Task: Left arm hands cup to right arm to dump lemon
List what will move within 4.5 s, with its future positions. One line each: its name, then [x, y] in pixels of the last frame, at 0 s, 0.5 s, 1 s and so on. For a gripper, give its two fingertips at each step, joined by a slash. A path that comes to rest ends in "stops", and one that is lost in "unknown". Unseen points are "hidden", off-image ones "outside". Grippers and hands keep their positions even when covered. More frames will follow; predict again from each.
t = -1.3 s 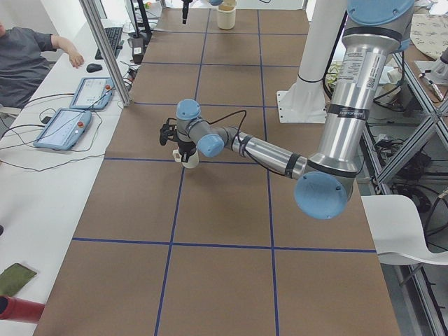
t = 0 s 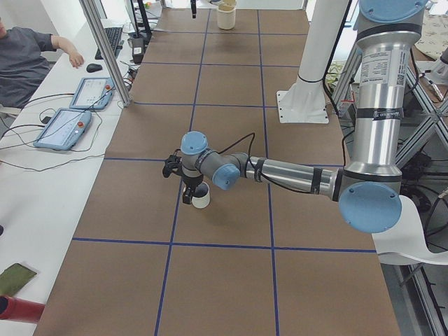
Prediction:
robot's left gripper: [189, 202]/[195, 187] [177, 217]/[187, 198] [180, 237]/[192, 215] [184, 238]/[196, 215] [187, 239]/[197, 215] [188, 241]/[199, 217] [188, 241]/[199, 217] [188, 246]/[199, 222] stops
robot's right gripper: [194, 18]/[193, 11] [198, 17]/[196, 9] [205, 11]/[203, 3] [213, 13]/[211, 6] stops

